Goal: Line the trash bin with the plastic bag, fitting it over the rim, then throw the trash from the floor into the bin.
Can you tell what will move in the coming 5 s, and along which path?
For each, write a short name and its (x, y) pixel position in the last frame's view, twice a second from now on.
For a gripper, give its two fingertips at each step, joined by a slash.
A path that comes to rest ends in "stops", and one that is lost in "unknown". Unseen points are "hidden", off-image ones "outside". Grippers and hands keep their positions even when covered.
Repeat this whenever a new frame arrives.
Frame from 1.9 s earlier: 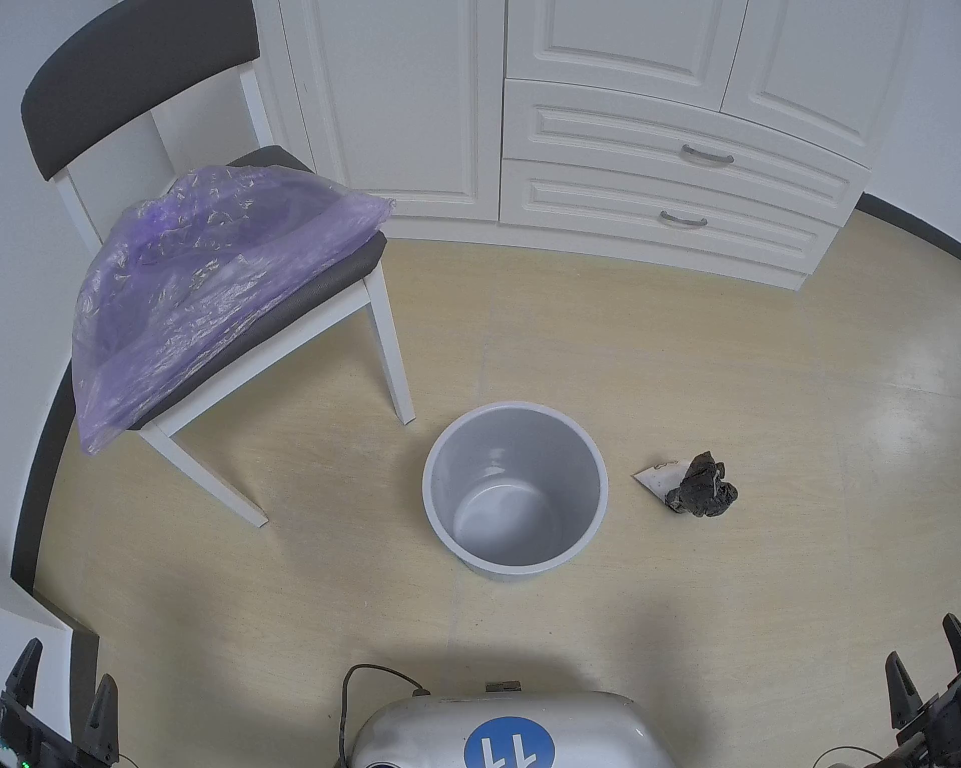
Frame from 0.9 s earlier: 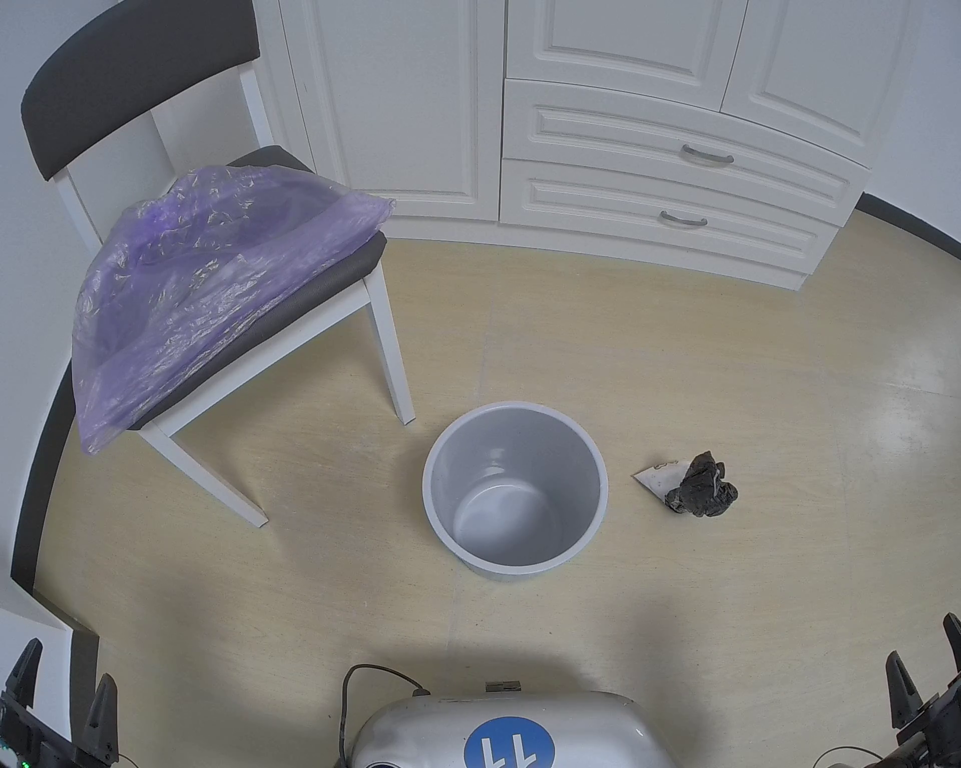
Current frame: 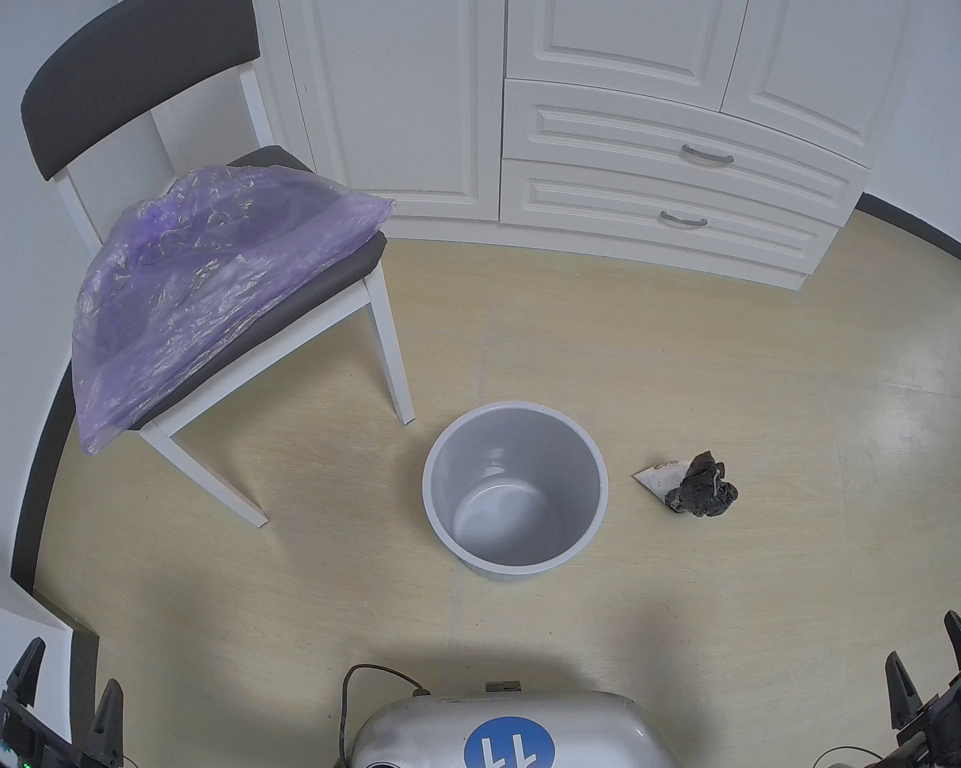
robot's left gripper: (42, 642)/(113, 680) (30, 634)/(94, 665) outside/(54, 571) (1, 443)/(69, 472) (16, 391)/(75, 423) (40, 412)/(96, 442) (40, 403)/(96, 428) (32, 399)/(91, 414) (14, 390)/(75, 394) (18, 394)/(74, 383) (49, 384)/(64, 380)
robot's right gripper: (893, 656)/(947, 616) (949, 607)/outside outside (939, 337)/outside (883, 316)/(932, 355) (873, 321)/(923, 359) (879, 302)/(927, 347) (885, 293)/(931, 340) (884, 292)/(930, 340) (888, 263)/(927, 320) (885, 267)/(924, 323)

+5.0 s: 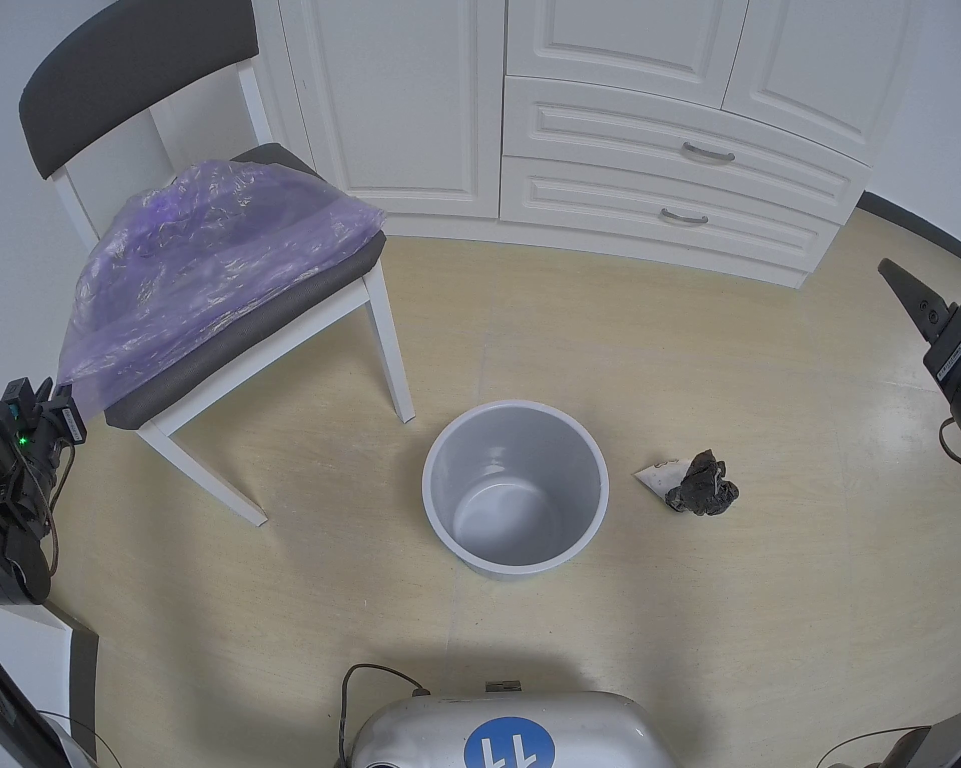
purple plastic bag: (200, 265) (209, 265) (230, 264) (259, 268) (297, 300) (342, 349) (394, 415) (404, 449) (385, 454) (365, 459) (345, 414)
robot's left gripper: (49, 384)/(64, 380) (79, 384)/(82, 383) (122, 347)/(126, 348) (180, 322)/(184, 322) (245, 350)/(251, 352) (277, 388)/(284, 392) (297, 403)/(304, 407) (303, 378)/(310, 382) (264, 309)/(271, 310) (237, 253)/(243, 253) (210, 209)/(216, 207)
robot's right gripper: (885, 267)/(924, 323) (863, 265)/(917, 284) (851, 237)/(916, 266) (751, 328)/(835, 332) (658, 406)/(753, 394) (633, 445)/(729, 424) (608, 488)/(701, 463) (594, 550)/(680, 515) (598, 556)/(681, 521) (572, 555)/(651, 536) (530, 540)/(606, 541)

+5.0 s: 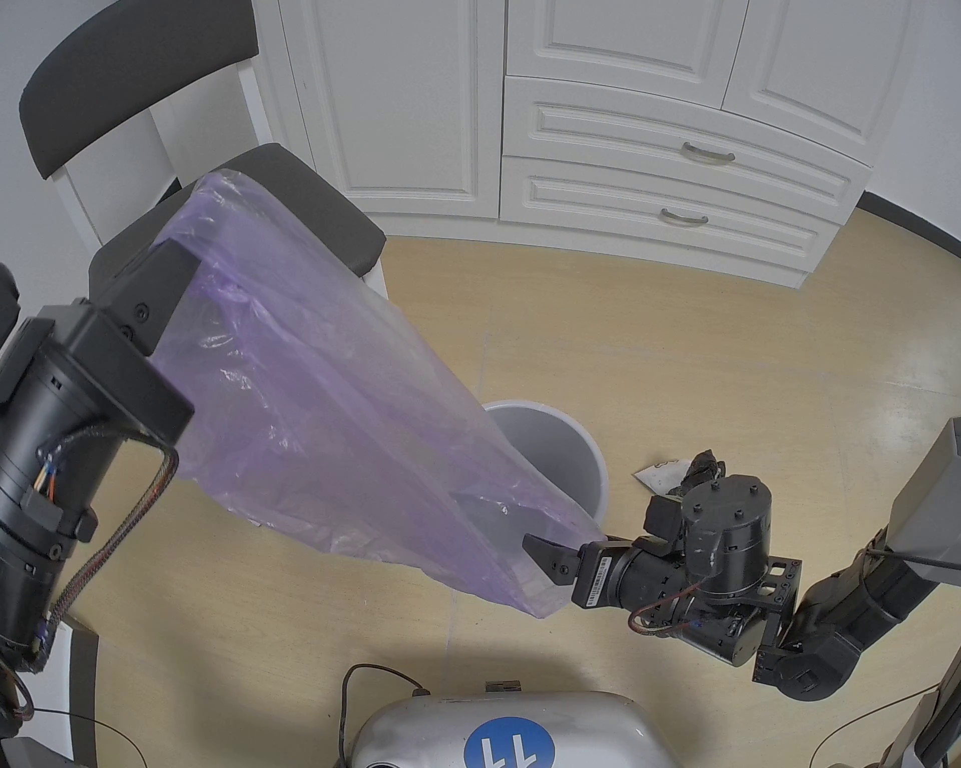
purple plastic bag: (345, 414) (329, 378) (321, 367) (317, 394) (323, 412) (400, 428) (472, 442) (512, 453) (553, 463) (544, 471) (541, 462)
robot's left gripper: (210, 209)/(216, 207) (196, 183)/(201, 180) (186, 169)/(191, 166) (190, 175)/(195, 172) (194, 180)/(200, 177) (224, 234)/(230, 232) (327, 367)/(333, 368) (326, 413)/(331, 413) (285, 395)/(290, 395) (264, 379)/(269, 380) (245, 364)/(250, 364)
robot's right gripper: (530, 540)/(606, 541) (507, 506)/(578, 515) (495, 526)/(563, 531) (494, 534)/(561, 540) (529, 540)/(534, 540) (608, 444)/(611, 445) (739, 328)/(742, 330) (793, 305)/(797, 306) (826, 380)/(830, 379) (841, 422)/(845, 419) (851, 438)/(855, 436)

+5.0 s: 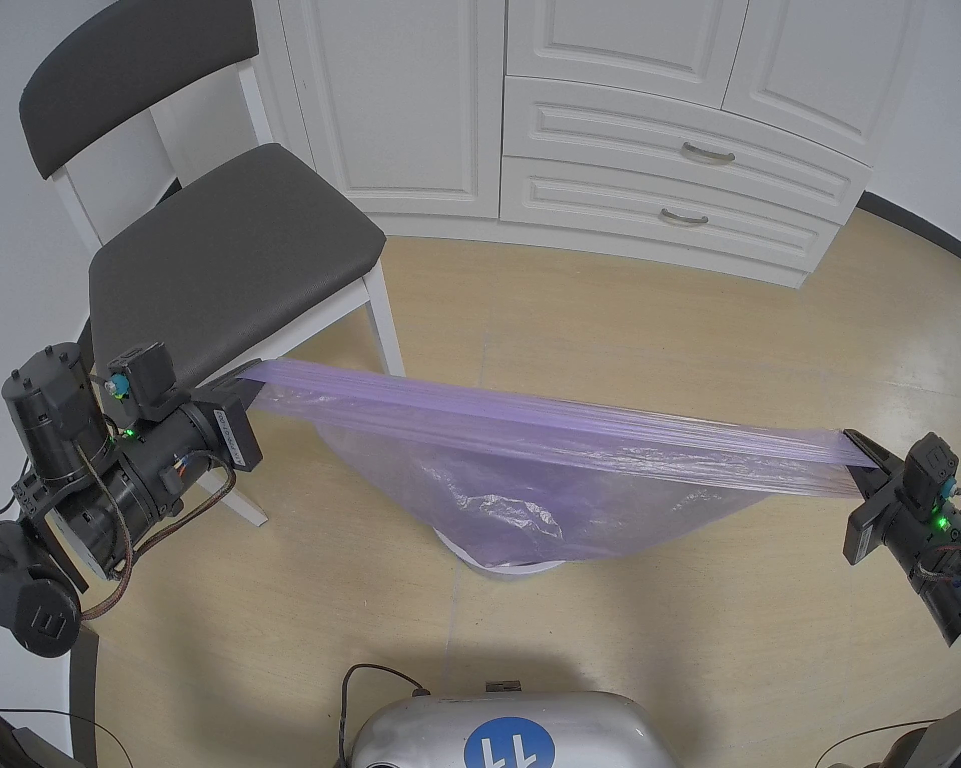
purple plastic bag: (541, 462) (541, 474) (541, 486) (553, 519) (508, 488) (505, 483) (507, 481) (527, 486) (547, 491) stops
robot's left gripper: (245, 364)/(250, 364) (259, 364)/(264, 364) (309, 362)/(314, 363) (409, 354)/(415, 355) (487, 337)/(493, 338) (526, 378)/(532, 379) (541, 383)/(547, 383) (577, 408)/(583, 408) (584, 388)/(588, 388) (569, 366)/(573, 365) (586, 381)/(589, 379)
robot's right gripper: (851, 438)/(855, 436) (847, 430)/(851, 428) (802, 430)/(806, 428) (708, 381)/(713, 380) (586, 399)/(591, 399) (563, 416)/(567, 417) (590, 424)/(593, 425) (640, 411)/(643, 412) (648, 410)/(651, 411) (619, 435)/(623, 436) (606, 449)/(609, 449)

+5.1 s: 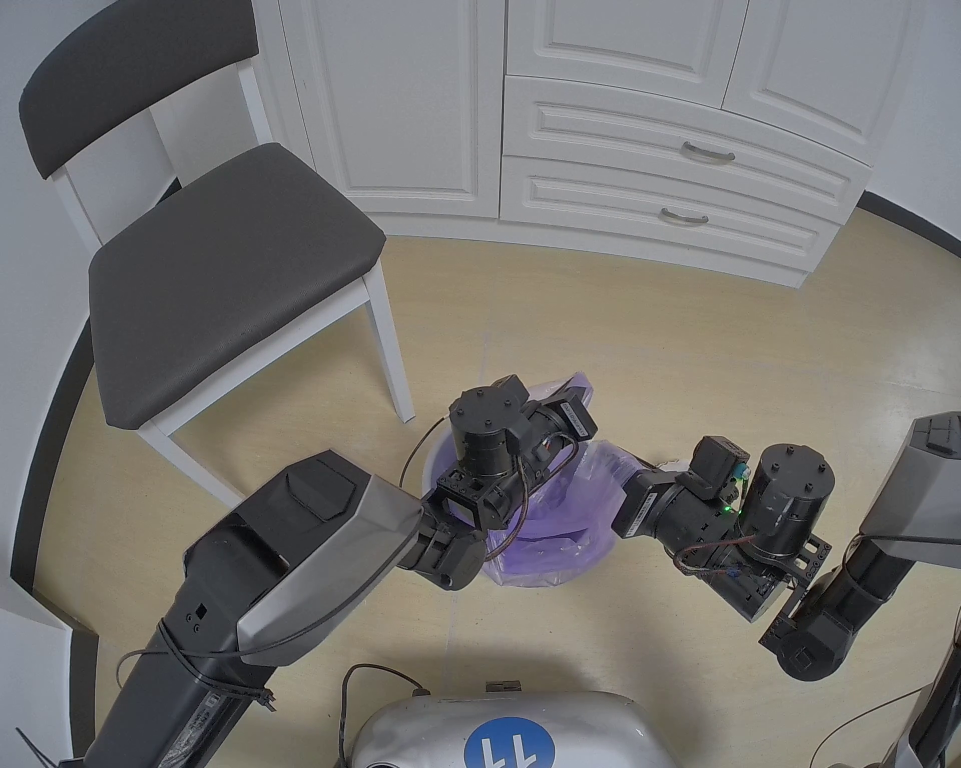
purple plastic bag: (548, 494) (535, 503) (510, 502) (499, 496) (508, 481) (510, 489) (509, 499) (510, 494) (515, 485) (520, 490) (521, 499)
robot's left gripper: (578, 381)/(582, 380) (531, 405)/(535, 404) (460, 392)/(463, 390) (430, 390)/(433, 388) (439, 395)/(442, 393) (439, 423)/(443, 421) (446, 462)/(449, 461) (459, 430)/(462, 428) (472, 437)/(475, 435) (414, 441)/(417, 440) (357, 466)/(360, 466)
robot's right gripper: (605, 452)/(608, 452) (607, 441)/(610, 441) (577, 436)/(580, 437) (544, 438)/(547, 439) (574, 385)/(577, 387) (573, 400)/(576, 401) (552, 465)/(555, 466) (551, 427)/(554, 427) (563, 415)/(566, 415) (628, 414)/(631, 414) (670, 439)/(673, 439)

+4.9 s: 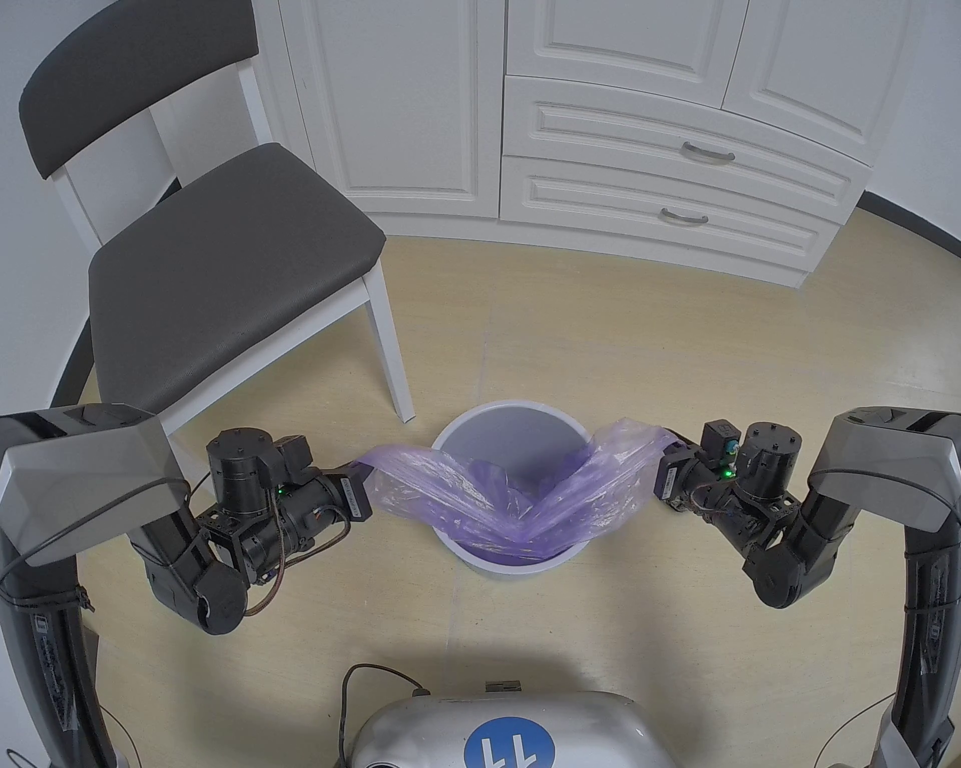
purple plastic bag: (521, 497) (522, 507) (522, 518) (522, 528) (524, 537) (527, 545) (524, 543) (524, 513) (522, 519) (533, 525) (539, 528)
robot's left gripper: (366, 462)/(369, 462) (344, 467)/(348, 467) (348, 489)/(351, 490) (348, 534)/(352, 535) (347, 554)/(350, 556) (346, 572)/(349, 574) (364, 563)/(367, 564) (375, 498)/(379, 498) (374, 498)/(377, 498) (373, 503)/(376, 503) (368, 508)/(371, 508)
robot's right gripper: (662, 434)/(665, 434) (684, 453)/(687, 452) (686, 481)/(690, 480) (692, 525)/(694, 523) (698, 541)/(701, 539) (706, 545)/(709, 542) (686, 541)/(689, 539) (682, 490)/(685, 489) (659, 513)/(702, 486) (669, 544)/(701, 508) (710, 547)/(730, 517)

